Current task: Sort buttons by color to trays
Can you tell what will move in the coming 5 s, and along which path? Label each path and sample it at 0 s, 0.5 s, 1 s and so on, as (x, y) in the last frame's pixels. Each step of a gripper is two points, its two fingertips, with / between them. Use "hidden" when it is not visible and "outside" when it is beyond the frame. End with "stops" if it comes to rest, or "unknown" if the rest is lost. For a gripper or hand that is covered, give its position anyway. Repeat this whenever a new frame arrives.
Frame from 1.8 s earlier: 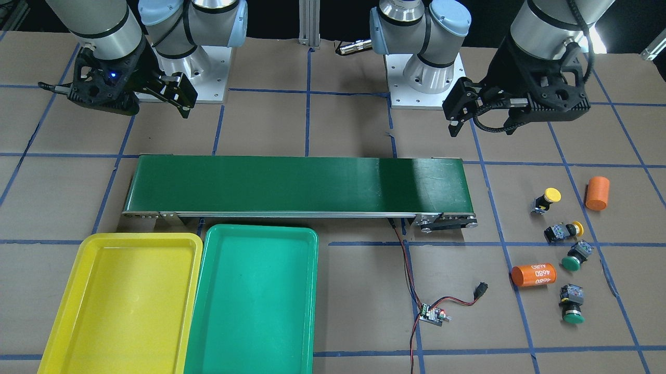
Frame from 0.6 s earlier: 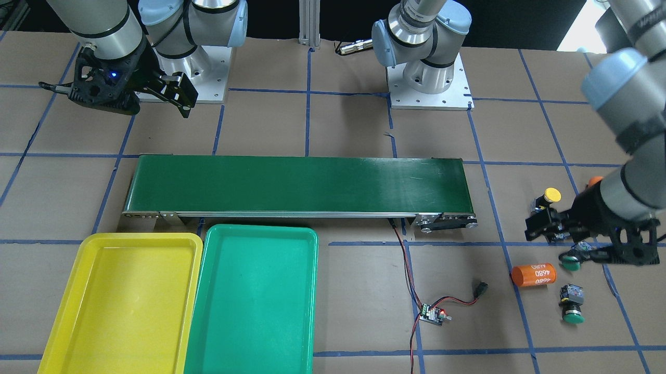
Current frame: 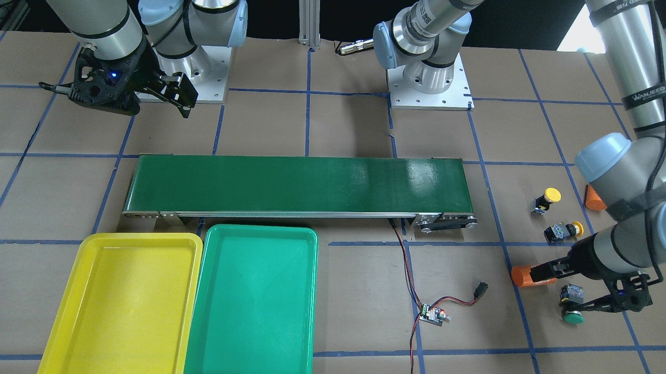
orange cylinder with white lettering: (533, 275) (533, 275) (533, 271) (533, 263) (519, 247) (478, 218) (437, 189) (427, 187) (424, 191) (416, 186) (410, 184)
robot's left gripper: (569, 269)/(533, 276) (559, 278)/(523, 282) (554, 278)/(519, 282) (547, 274)/(515, 277) (539, 244)/(505, 246) (475, 192)/(440, 191) (448, 180)/(415, 178) (458, 185)/(421, 184) (495, 189)/(457, 191) (573, 214)/(535, 214) (570, 222)/(537, 221)

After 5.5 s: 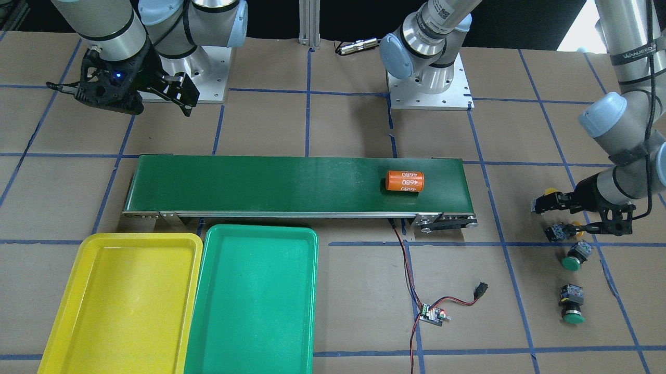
orange cylinder with white lettering: (405, 182) (397, 182) (389, 182) (382, 182) (374, 181) (367, 181) (361, 181) (355, 181) (346, 180) (338, 180) (331, 180)
yellow push button: (546, 201) (540, 195) (534, 189) (521, 184) (479, 181) (436, 178) (426, 171) (416, 166) (409, 167) (402, 167) (395, 167)
robot's left gripper: (566, 209)/(535, 208) (554, 205)/(534, 205) (550, 197)/(539, 196) (523, 191)/(510, 190) (459, 183)/(446, 183) (443, 179)/(428, 180) (434, 179)/(399, 183) (478, 193)/(440, 194) (568, 201)/(532, 202) (588, 218)/(555, 220) (582, 226)/(550, 228)

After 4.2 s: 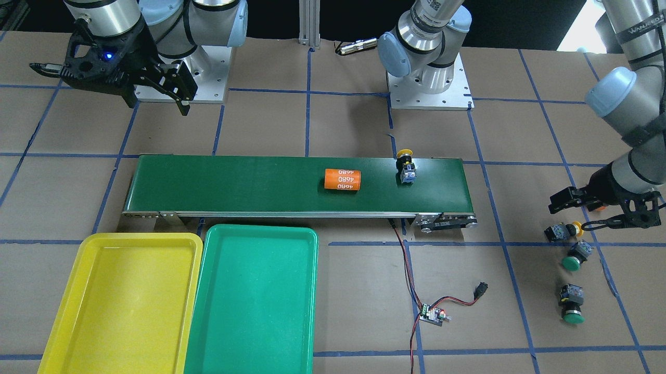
orange cylinder with white lettering: (342, 180) (335, 180) (328, 180) (320, 180) (312, 180) (305, 180) (297, 180) (289, 180) (281, 180) (274, 180) (269, 180)
yellow push button: (406, 167) (399, 167) (392, 167) (385, 166) (378, 166) (371, 166) (363, 166) (356, 166) (349, 166) (342, 166) (338, 166)
yellow push button: (564, 232) (565, 232) (566, 232) (567, 232) (566, 231) (565, 231) (559, 228) (515, 206) (470, 183) (436, 168) (427, 171)
robot's left gripper: (583, 208)/(549, 209) (585, 222)/(552, 224) (580, 228)/(549, 230) (582, 230)/(550, 231) (584, 231)/(552, 233) (578, 233)/(547, 234) (572, 231)/(543, 232) (556, 213)/(527, 212) (481, 184)/(450, 177) (445, 174)/(416, 164) (454, 180)/(419, 173)

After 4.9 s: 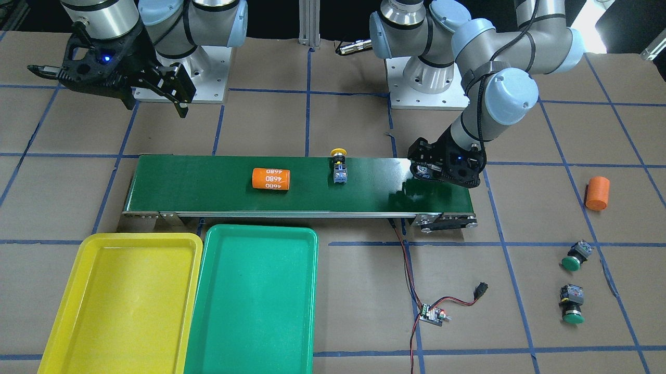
orange cylinder with white lettering: (271, 180) (262, 179) (253, 179) (246, 179) (240, 179) (232, 179) (226, 179) (219, 178) (211, 178) (203, 178) (196, 178)
plain orange cylinder: (597, 193) (597, 193) (597, 193) (597, 193) (597, 193) (602, 195) (605, 194) (561, 186) (479, 172) (439, 167) (430, 170)
yellow push button: (339, 166) (331, 166) (322, 166) (314, 166) (308, 166) (302, 166) (296, 166) (289, 166) (281, 165) (274, 165) (268, 165)
yellow push button: (429, 170) (421, 174) (412, 178) (405, 180) (398, 180) (392, 180) (387, 180) (379, 180) (371, 180) (364, 180) (357, 180)
robot's left gripper: (450, 179)/(416, 172) (496, 179)/(459, 178) (575, 180)/(538, 177) (631, 186)/(594, 179) (619, 195)/(586, 185) (603, 199)/(580, 192) (615, 198)/(596, 192) (555, 195)/(537, 183) (471, 178)/(459, 163) (444, 173)/(437, 156) (434, 176)/(429, 159)
robot's right gripper: (183, 114)/(136, 107) (184, 115)/(136, 107) (184, 115)/(136, 108) (184, 115)/(136, 107) (184, 115)/(136, 107) (184, 115)/(137, 108) (186, 115)/(139, 108) (187, 117)/(141, 109) (189, 118)/(143, 111) (191, 120)/(145, 112) (196, 129)/(152, 122)

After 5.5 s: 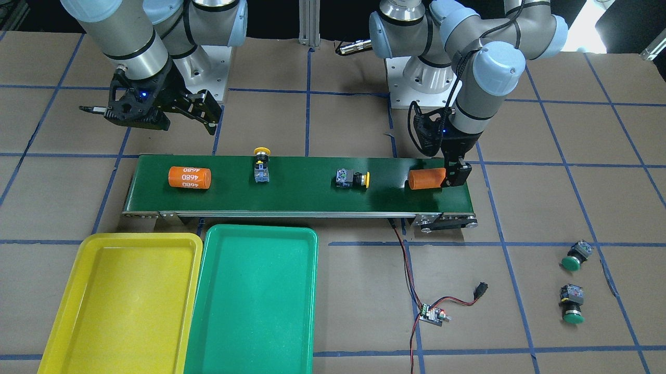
orange cylinder with white lettering: (189, 178) (183, 178) (176, 178) (169, 178) (163, 178) (156, 177) (147, 177) (138, 176) (127, 176) (108, 182) (89, 188)
plain orange cylinder: (427, 179) (425, 188) (417, 183) (409, 177) (404, 181) (399, 184) (391, 183) (383, 182) (375, 182) (368, 182) (361, 182)
yellow push button: (261, 165) (256, 165) (249, 165) (243, 165) (238, 166) (227, 173) (194, 205) (161, 237) (132, 267) (128, 280) (124, 294)
yellow push button: (352, 180) (346, 180) (340, 180) (333, 180) (327, 180) (321, 180) (313, 180) (305, 180) (298, 180) (291, 180) (284, 180)
green push button: (576, 256) (576, 256) (576, 256) (576, 256) (576, 256) (567, 250) (524, 227) (480, 205) (442, 185) (431, 182) (420, 179)
robot's left gripper: (443, 185)/(431, 155) (503, 198)/(479, 168) (580, 222)/(544, 198) (598, 241)/(562, 225) (594, 260)/(560, 247) (584, 257)/(565, 250) (563, 238)/(547, 234) (509, 205)/(493, 204) (445, 180)/(429, 181) (441, 175)/(420, 177) (494, 193)/(456, 196)
robot's right gripper: (213, 131)/(171, 127) (241, 140)/(199, 137) (254, 148)/(216, 144) (258, 154)/(222, 151) (258, 165)/(223, 161) (246, 166)/(233, 165) (239, 173)/(226, 171) (191, 209)/(175, 207) (143, 268)/(126, 267) (129, 289)/(114, 288) (134, 285)/(96, 283)

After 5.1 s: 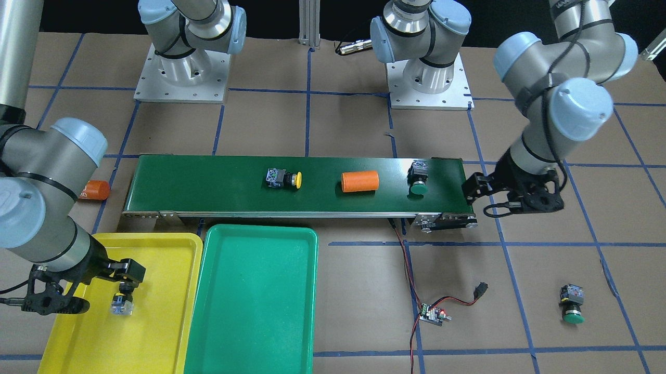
plain orange cylinder: (360, 182) (353, 182) (346, 182) (339, 182) (331, 182) (324, 182) (317, 182) (310, 182) (303, 181) (297, 181) (292, 181)
yellow push button: (283, 180) (276, 180) (269, 180) (262, 180) (255, 179) (248, 179) (241, 179) (234, 180) (227, 181) (220, 184) (204, 202)
green push button: (418, 179) (411, 178) (404, 178) (398, 178) (391, 178) (384, 178) (377, 178) (370, 178) (364, 178) (357, 178) (353, 178)
green push button: (571, 304) (571, 304) (571, 304) (566, 298) (556, 286) (545, 273) (500, 238) (453, 202) (422, 182) (414, 184) (411, 184)
robot's left gripper: (503, 199)/(465, 201) (584, 265)/(544, 264) (602, 301)/(563, 297) (588, 304)/(551, 300) (575, 300)/(558, 298) (547, 269)/(530, 269) (485, 208)/(468, 210) (440, 178)/(424, 179) (431, 177)/(411, 177) (458, 172)/(419, 172) (485, 141)/(439, 141)
robot's right gripper: (136, 281)/(95, 279) (171, 239)/(128, 228) (205, 185)/(170, 163) (211, 175)/(194, 146) (221, 186)/(207, 156) (232, 194)/(218, 165) (234, 194)/(219, 165) (234, 192)/(219, 163) (230, 190)/(219, 168) (220, 193)/(213, 179) (184, 234)/(173, 221)

